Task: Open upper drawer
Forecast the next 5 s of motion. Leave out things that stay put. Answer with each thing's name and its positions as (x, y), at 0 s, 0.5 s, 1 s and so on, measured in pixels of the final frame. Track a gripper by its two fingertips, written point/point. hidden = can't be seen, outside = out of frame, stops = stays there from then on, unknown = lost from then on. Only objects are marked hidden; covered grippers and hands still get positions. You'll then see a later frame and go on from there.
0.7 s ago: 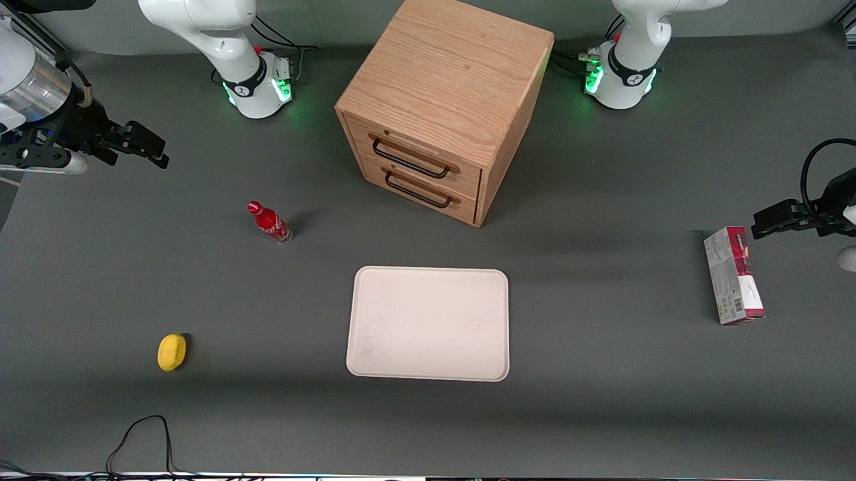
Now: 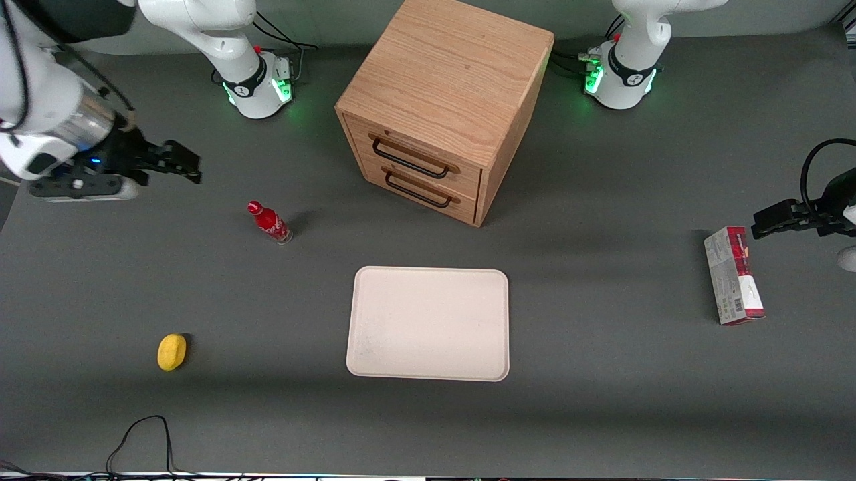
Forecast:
upper wooden drawer with black handle: (436, 111) (436, 111) (436, 111) (436, 111) (436, 111) (436, 111) (431, 120) (413, 153) (398, 181) (387, 202) (385, 204)
gripper: (149, 181)/(198, 179) (271, 169)/(318, 148) (356, 155)/(387, 116) (377, 178)/(396, 136) (392, 195)/(409, 157) (393, 197)/(410, 160) (388, 213)/(405, 175) (369, 253)/(390, 217) (343, 283)/(366, 246) (325, 305)/(349, 267) (307, 322)/(333, 283)

